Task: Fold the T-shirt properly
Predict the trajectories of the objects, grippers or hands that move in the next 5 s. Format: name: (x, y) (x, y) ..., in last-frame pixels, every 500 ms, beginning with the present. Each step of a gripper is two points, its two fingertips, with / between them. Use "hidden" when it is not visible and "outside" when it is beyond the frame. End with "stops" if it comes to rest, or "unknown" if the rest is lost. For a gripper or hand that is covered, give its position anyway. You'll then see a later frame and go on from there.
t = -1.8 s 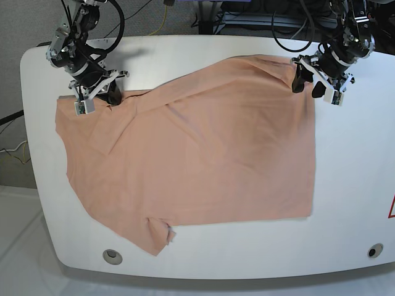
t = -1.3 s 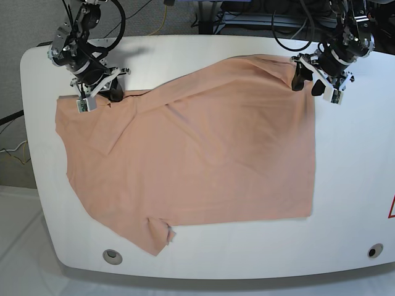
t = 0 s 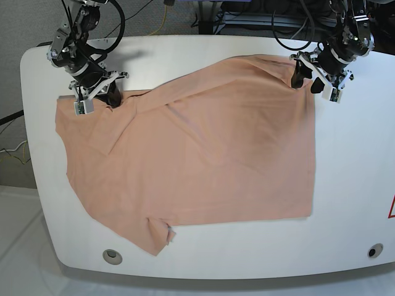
robot's left gripper: (312, 92)/(295, 88) (313, 91)/(297, 86) (311, 90)/(296, 85) (311, 91)/(295, 87) (315, 112)/(299, 108) (314, 111)/(297, 106) (312, 102)/(295, 98) (314, 88)/(297, 86) (306, 85)/(290, 83) (301, 84)/(284, 82) (299, 82)/(287, 81)
robot's right gripper: (118, 104)/(118, 104) (118, 111)/(117, 111) (118, 107)/(107, 108) (118, 110)/(104, 112) (127, 105)/(114, 106) (124, 110)/(110, 111) (125, 109)/(110, 111) (125, 109)/(110, 111) (124, 109)/(110, 110) (125, 107)/(110, 108) (125, 105)/(111, 107)

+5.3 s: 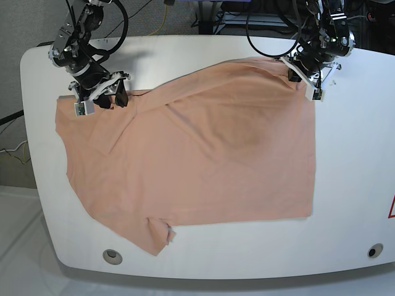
peach T-shirt: (192, 151) (192, 151) (191, 153) (190, 156) (190, 159) (189, 162) stops
robot's left gripper: (293, 81)/(293, 81) (294, 83)/(293, 83) (294, 95)/(293, 95) (296, 109)/(295, 109) (305, 120)/(305, 120) (316, 127)/(315, 127) (316, 135)/(316, 135) (316, 131)/(315, 131) (328, 126)/(300, 128) (331, 135)/(303, 137) (338, 133)/(309, 133)
robot's right gripper: (125, 105)/(111, 107) (125, 105)/(111, 107) (125, 105)/(111, 106) (125, 105)/(111, 106) (127, 105)/(113, 106) (127, 106)/(113, 108) (124, 113)/(109, 115) (124, 113)/(109, 115) (123, 113)/(109, 115) (116, 120)/(101, 122) (102, 118)/(87, 119)

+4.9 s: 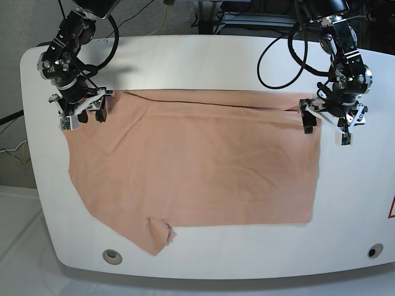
robot's left gripper: (338, 133)/(309, 133) (338, 128)/(309, 129) (338, 121)/(309, 121) (342, 119)/(313, 119) (342, 119)/(313, 119) (342, 119)/(313, 119) (342, 119)/(313, 119) (333, 116)/(305, 116) (328, 116)/(300, 116) (323, 115)/(295, 116) (319, 111)/(292, 113)
robot's right gripper: (103, 120)/(88, 121) (98, 118)/(78, 119) (77, 120)/(53, 119) (70, 108)/(47, 105) (72, 106)/(52, 100) (69, 106)/(54, 102) (63, 104)/(61, 104) (66, 106)/(64, 106) stops

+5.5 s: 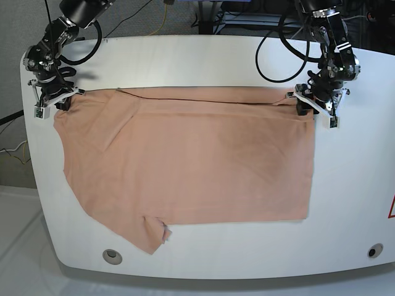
peach T-shirt: (184, 160) (185, 159) (186, 158) (186, 155) (188, 149) (189, 143) (191, 137) stops
robot's left gripper: (312, 113)/(300, 114) (306, 112)/(304, 112) (306, 108)/(304, 108) (307, 104)/(305, 105) (312, 99)/(310, 99) (315, 93)/(312, 93) (316, 84)/(314, 84) (316, 84)/(313, 84) (328, 87)/(301, 86) (330, 93)/(304, 92) (332, 108)/(304, 107)
robot's right gripper: (68, 107)/(65, 106) (70, 106)/(68, 106) (75, 101)/(73, 100) (75, 96)/(72, 95) (73, 88)/(70, 88) (72, 79)/(69, 78) (72, 73)/(70, 72) (73, 73)/(70, 72) (80, 75)/(60, 72) (79, 77)/(55, 74) (74, 89)/(49, 87)

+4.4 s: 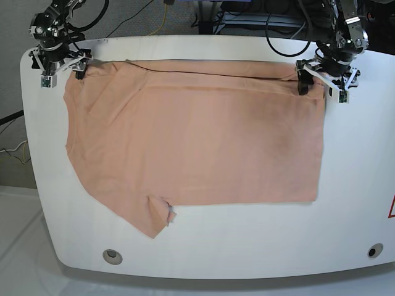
robot's left gripper: (330, 91)/(304, 91) (331, 101)/(304, 101) (339, 124)/(311, 125) (356, 150)/(327, 150) (357, 154)/(328, 154) (361, 154)/(333, 154) (358, 158)/(331, 157) (359, 157)/(331, 156) (361, 160)/(333, 159) (361, 161)/(333, 159) (369, 177)/(341, 177)
robot's right gripper: (80, 76)/(56, 73) (75, 88)/(50, 85) (68, 106)/(42, 103) (73, 135)/(47, 132) (74, 159)/(49, 155) (83, 182)/(59, 179) (89, 185)/(66, 182) (89, 183)/(68, 178) (88, 183)/(67, 178) (106, 175)/(84, 171) (111, 173)/(89, 170)

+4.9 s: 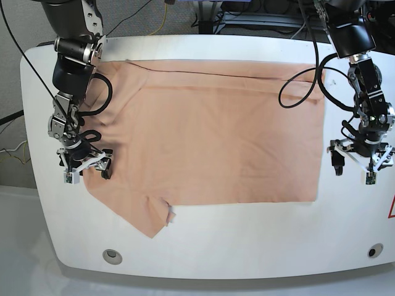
robot's left gripper: (368, 175)/(340, 175) (364, 166)/(337, 165) (358, 166)/(331, 166) (355, 173)/(329, 175) (341, 192)/(314, 192) (336, 188)/(312, 192) (335, 176)/(311, 181) (326, 179)/(302, 183) (316, 181)/(292, 186) (316, 181)/(292, 186) (334, 179)/(310, 185)
robot's right gripper: (110, 173)/(89, 170) (100, 169)/(98, 169) stops

